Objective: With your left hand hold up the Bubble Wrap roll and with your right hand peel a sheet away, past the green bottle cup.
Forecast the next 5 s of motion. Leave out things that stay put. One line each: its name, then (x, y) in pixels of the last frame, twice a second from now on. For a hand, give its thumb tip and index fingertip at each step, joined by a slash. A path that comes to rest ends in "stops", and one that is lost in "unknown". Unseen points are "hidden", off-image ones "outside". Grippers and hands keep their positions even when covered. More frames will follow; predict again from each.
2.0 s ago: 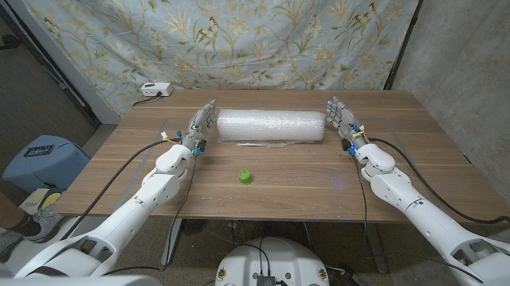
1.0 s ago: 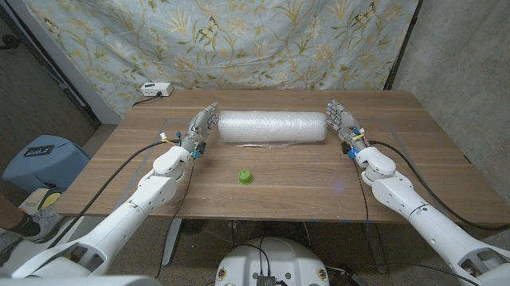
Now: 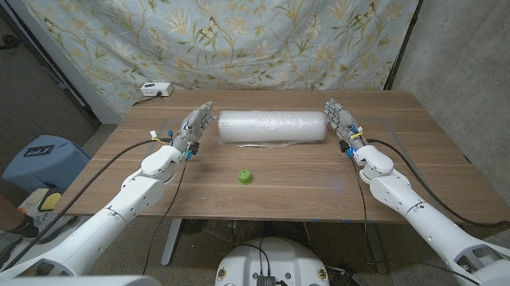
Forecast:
bubble wrap roll: (273, 127) (275, 126) (278, 125) (281, 125) stops
left robot hand: (212, 102)/(214, 109) (219, 97)/(222, 102) (226, 92)/(229, 95) (231, 88)/(235, 91) (234, 87)/(239, 89) (233, 83)/(239, 85) (235, 77)/(243, 79) (244, 73)/(254, 76) (252, 73)/(263, 77) (259, 75)/(269, 82) (263, 80)/(272, 89)
right robot hand: (332, 98)/(326, 103) (336, 97)/(329, 101) (339, 95)/(332, 100) (342, 93)/(335, 98) (345, 93)/(338, 97) (347, 91)/(341, 96) (350, 91)/(342, 96) (353, 90)/(345, 95) (354, 90)/(347, 95) (355, 88)/(349, 93) (357, 87)/(351, 92)

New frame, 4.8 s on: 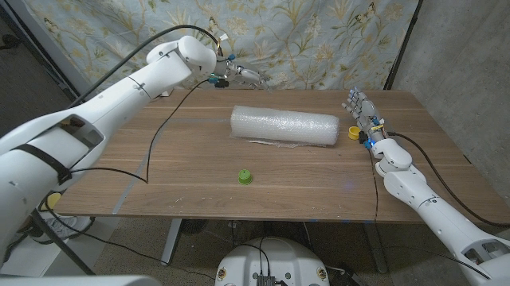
left robot hand: (261, 78)/(270, 86) (268, 84)/(276, 94) (273, 87)/(280, 97) (277, 91)/(282, 102) (278, 97)/(281, 108) (278, 108)/(282, 106) (277, 115)/(282, 104) (278, 116)/(282, 104) (280, 114)/(284, 102) (283, 114)/(285, 101) (285, 116)/(286, 103)
right robot hand: (356, 87)/(350, 92) (359, 86)/(353, 91) (363, 87)/(356, 91) (365, 87)/(360, 91) (367, 86)/(362, 91) (368, 85)/(363, 91) stops

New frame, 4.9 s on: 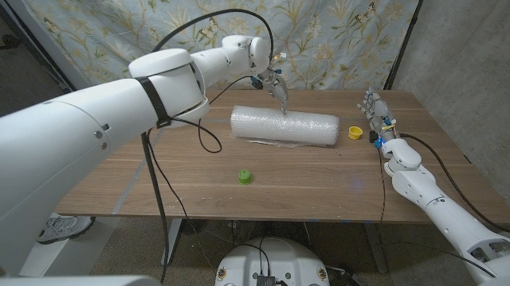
left robot hand: (284, 115)/(286, 102) (286, 118)/(287, 105) (287, 120)/(288, 107) (287, 123)/(288, 109) (285, 124)/(286, 110) (287, 124)/(288, 111) (288, 126)/(290, 112) (289, 129)/(291, 114) (289, 131)/(291, 115) stops
right robot hand: (371, 87)/(366, 93) (371, 88)/(366, 94) (371, 89)/(367, 95) (371, 90)/(367, 97) (370, 92)/(366, 99) (372, 93)/(367, 101) (372, 94)/(368, 102) (373, 95)/(369, 102) (374, 98)/(370, 105) (375, 100)/(371, 107) (375, 103)/(372, 110)

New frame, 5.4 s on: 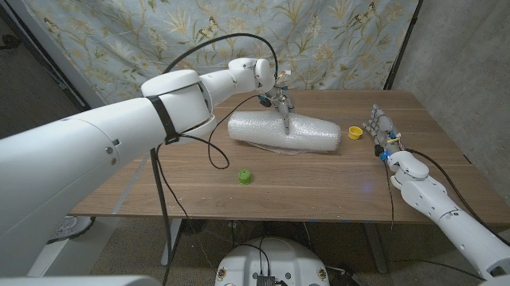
bubble wrap roll: (284, 131) (284, 131) (280, 131) (276, 131) (273, 129) (270, 126) (266, 123) (263, 116) (264, 111) (267, 103) (273, 98)
left robot hand: (288, 133)/(292, 118) (287, 133)/(291, 118) (282, 132)/(288, 118) (279, 131)/(285, 117) (277, 129)/(283, 115) (274, 126)/(280, 112) (271, 121)/(277, 109) (269, 113)/(273, 103) (270, 105)/(271, 97) (272, 96)/(271, 92) (277, 91)/(273, 89)
right robot hand: (375, 105)/(371, 112) (375, 106)/(371, 114) (372, 103)/(368, 110) (368, 100)/(364, 108) (363, 99)/(359, 106) (359, 98)/(356, 105) (356, 98)/(353, 105) (352, 98)/(349, 105) stops

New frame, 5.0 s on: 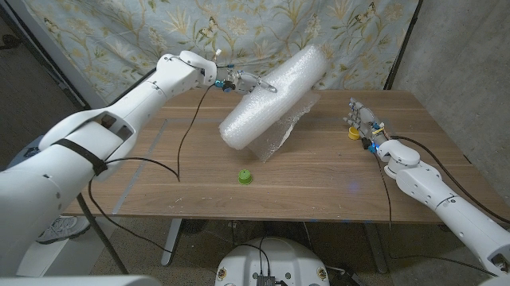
bubble wrap roll: (273, 98) (277, 93) (280, 91) (281, 91) (282, 94) (284, 97) (287, 100) (291, 103) (295, 105) (299, 106) (301, 106)
left robot hand: (277, 91)/(273, 89) (278, 86)/(277, 87) (280, 83)/(279, 86) (280, 83)/(281, 87) (280, 85)/(282, 88) (281, 87)/(284, 91) (285, 90)/(288, 94) (288, 93)/(292, 98) (292, 94)/(296, 100) (296, 95)/(300, 101) (298, 95)/(302, 101)
right robot hand: (351, 98)/(349, 105) (351, 98)/(348, 105) (351, 98)/(348, 105) (348, 98)/(347, 104) (344, 95)/(342, 101) (342, 93)/(339, 99) (337, 94)/(335, 100) (330, 96)/(331, 106) (324, 99)/(327, 109) (319, 103)/(321, 111) (315, 104)/(318, 112)

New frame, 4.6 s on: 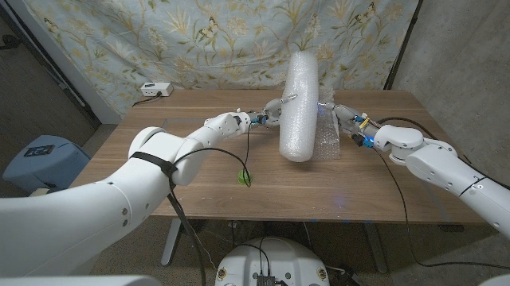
bubble wrap roll: (300, 106) (301, 106) (303, 105) (306, 104) (307, 104) (309, 104) (311, 104) (314, 105) stops
left robot hand: (297, 95)/(301, 102) (298, 95)/(302, 101) (300, 94)/(304, 101) (303, 94)/(307, 100) (305, 94)/(309, 100) (306, 93)/(310, 100) (308, 93)/(313, 100) stops
right robot hand: (318, 103)/(320, 111) (314, 104)/(317, 112) (314, 104)/(317, 112) (315, 103)/(317, 112) (318, 103)/(319, 112) (320, 102)/(321, 112) (323, 102)/(324, 111) (326, 102)/(328, 111) (331, 100)/(332, 111) (335, 98)/(337, 110) (338, 101)/(340, 111)

